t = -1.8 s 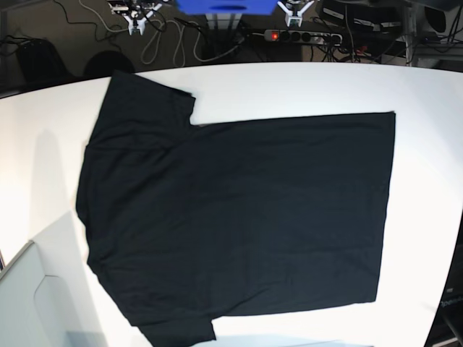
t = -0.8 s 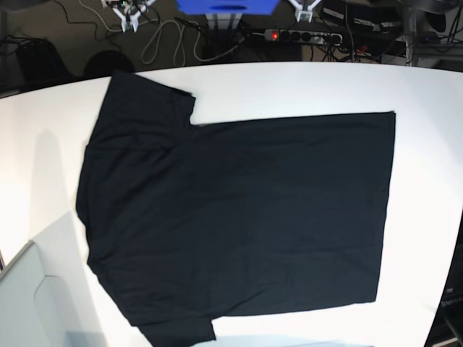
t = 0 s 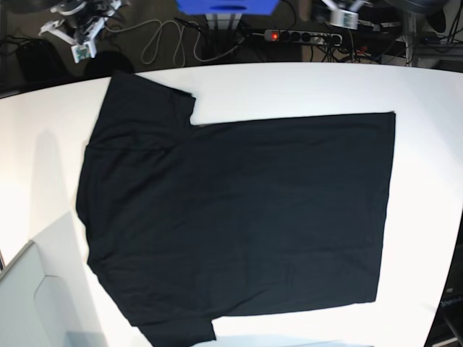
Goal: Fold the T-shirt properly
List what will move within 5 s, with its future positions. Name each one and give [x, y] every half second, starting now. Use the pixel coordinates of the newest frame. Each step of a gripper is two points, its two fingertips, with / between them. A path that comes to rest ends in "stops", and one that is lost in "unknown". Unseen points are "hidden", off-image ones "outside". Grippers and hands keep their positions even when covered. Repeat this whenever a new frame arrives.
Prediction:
robot's left gripper: [325, 22]/[325, 22] [396, 73]/[383, 74] [425, 110]/[413, 116] [407, 117]/[396, 124] [405, 111]/[394, 117] [411, 109]/[400, 116] [402, 115]/[397, 118] [395, 119]/[394, 119] [395, 117]/[394, 117] [394, 115]/[393, 116] [402, 115]/[402, 115]
robot's right gripper: [88, 47]/[87, 47] [100, 74]/[94, 75] [110, 88]/[85, 97] [110, 88]/[85, 97] [110, 88]/[85, 97] [110, 88]/[85, 97] [110, 88]/[85, 97] [112, 94]/[89, 100] [108, 102]/[97, 105] [100, 103]/[99, 103] [90, 95]/[89, 95]

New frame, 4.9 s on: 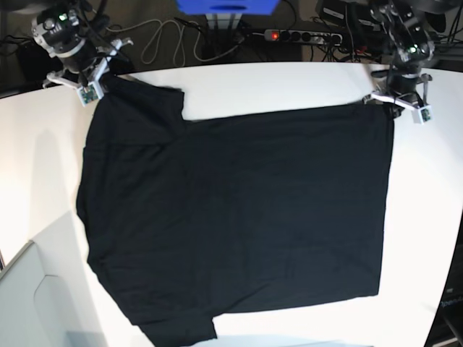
black T-shirt: [224, 207] [219, 193] [223, 184] [222, 208] [223, 219] [223, 222] [223, 224] stops
robot's left gripper: [401, 113]/[400, 113] [402, 106]/[402, 107] [411, 98]/[410, 98] [414, 141]/[414, 141] [419, 174]/[418, 175] [415, 175]/[414, 175] [416, 199]/[416, 200] [408, 206]/[408, 206] [410, 210]/[409, 210] [421, 210]/[411, 216] [413, 164]/[400, 174]
robot's right gripper: [98, 97]/[97, 97] [76, 84]/[75, 84] [82, 77]/[81, 78] [74, 145]/[73, 145] [87, 203]/[87, 203] [107, 236]/[106, 236] [104, 239]/[103, 239] [96, 242]/[96, 242] [96, 241]/[95, 241] [103, 243]/[79, 249] [102, 204]/[78, 212]

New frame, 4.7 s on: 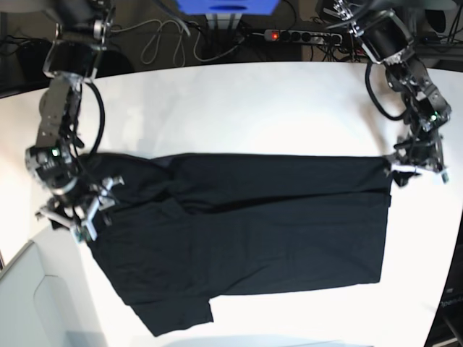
black T-shirt: [222, 227] [222, 227] [222, 227] [222, 228] [222, 224] [213, 230] [209, 231] [209, 231] [209, 231] [210, 230] [214, 222]
robot's left gripper: [421, 177]/[408, 186] [411, 161]/[399, 172] [401, 167]/[401, 167] [402, 167]/[402, 167] [409, 165]/[409, 165] [423, 196]/[423, 196] [407, 150]/[406, 150] [419, 184]/[408, 194] [377, 193]/[365, 201] [373, 196]/[372, 197] [381, 178]/[380, 179]
robot's right gripper: [101, 231]/[77, 237] [85, 199]/[60, 205] [78, 174]/[56, 177] [81, 174]/[69, 176] [59, 192]/[57, 193] [47, 219]/[45, 220] [56, 183]/[55, 183] [57, 182]/[56, 183] [59, 177]/[58, 178] [59, 175]/[58, 176] [65, 172]/[63, 173]

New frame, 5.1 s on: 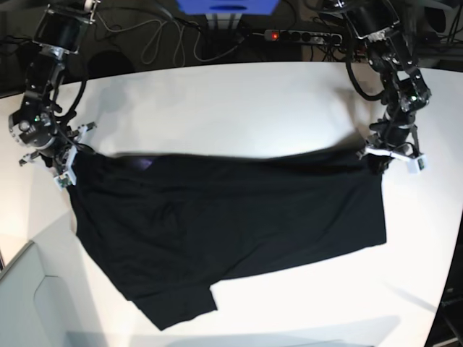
black T-shirt: [216, 219] [219, 215] [219, 215] [219, 215] [219, 215] [219, 215] [219, 215] [219, 215] [220, 214] [222, 211] [223, 209]
robot's left gripper: [386, 171]/[385, 171] [380, 150]/[378, 151] [404, 151]/[392, 158] [397, 156]/[387, 164] [390, 155]/[386, 159] [393, 161]/[392, 162] [395, 160]/[390, 163] [394, 160]/[391, 163] [392, 150]/[392, 151] [390, 136]/[390, 136] [388, 117]/[377, 124]
robot's right gripper: [68, 167]/[66, 168] [76, 163]/[75, 164] [76, 165]/[75, 165] [76, 167]/[74, 168] [76, 167]/[74, 168] [76, 166]/[74, 167] [76, 166]/[74, 166] [76, 166]/[74, 166] [76, 166]/[74, 166] [79, 165]/[78, 166] [80, 165]/[78, 165]

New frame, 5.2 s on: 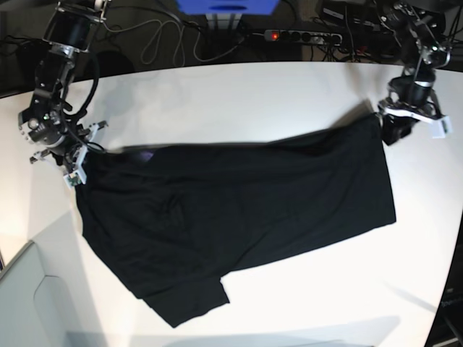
black T-shirt: [224, 209] [224, 209] [229, 200] [230, 197] [229, 195] [229, 193] [230, 188] [232, 185] stops
robot's left gripper: [408, 134]/[397, 141] [386, 156]/[375, 162] [373, 119]/[363, 125] [370, 111]/[360, 116] [378, 123]/[369, 129] [397, 132]/[387, 138] [413, 130]/[403, 137] [417, 119]/[407, 126] [404, 96]/[395, 104] [401, 92]/[390, 102] [399, 89]/[390, 98]
robot's right gripper: [80, 165]/[78, 165] [80, 165]/[78, 166] [79, 165]/[78, 166] [84, 165]/[82, 166] [74, 167]/[73, 168] [59, 162]/[57, 163] [62, 158]/[60, 158] [64, 157]/[62, 157] [66, 155]/[64, 156] [68, 155]/[66, 156] [77, 147]/[63, 153]

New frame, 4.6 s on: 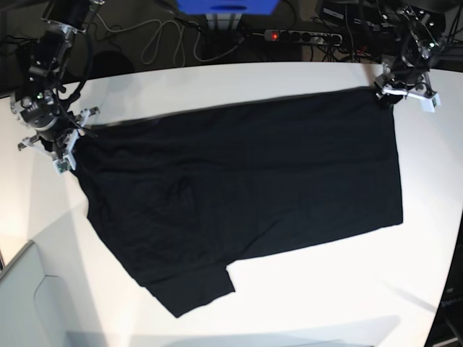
black T-shirt: [233, 183] [233, 183] [232, 182] [225, 178] [225, 170] [226, 163] stops
robot's left gripper: [400, 92]/[390, 101] [399, 89]/[390, 99] [398, 96]/[394, 100] [397, 100]/[396, 101] [403, 90]/[402, 91] [419, 100]/[405, 110] [448, 163]/[434, 174] [425, 205]/[409, 216] [410, 207]/[393, 217] [407, 201]/[391, 211] [394, 205]/[393, 206]
robot's right gripper: [68, 155]/[66, 155] [77, 146]/[57, 153] [78, 163]/[53, 169] [74, 146]/[72, 146] [72, 121]/[67, 122] [73, 136]/[46, 146] [114, 229]/[88, 238] [106, 272]/[82, 267] [112, 244]/[88, 239] [131, 245]/[107, 244] [117, 243]/[116, 243]

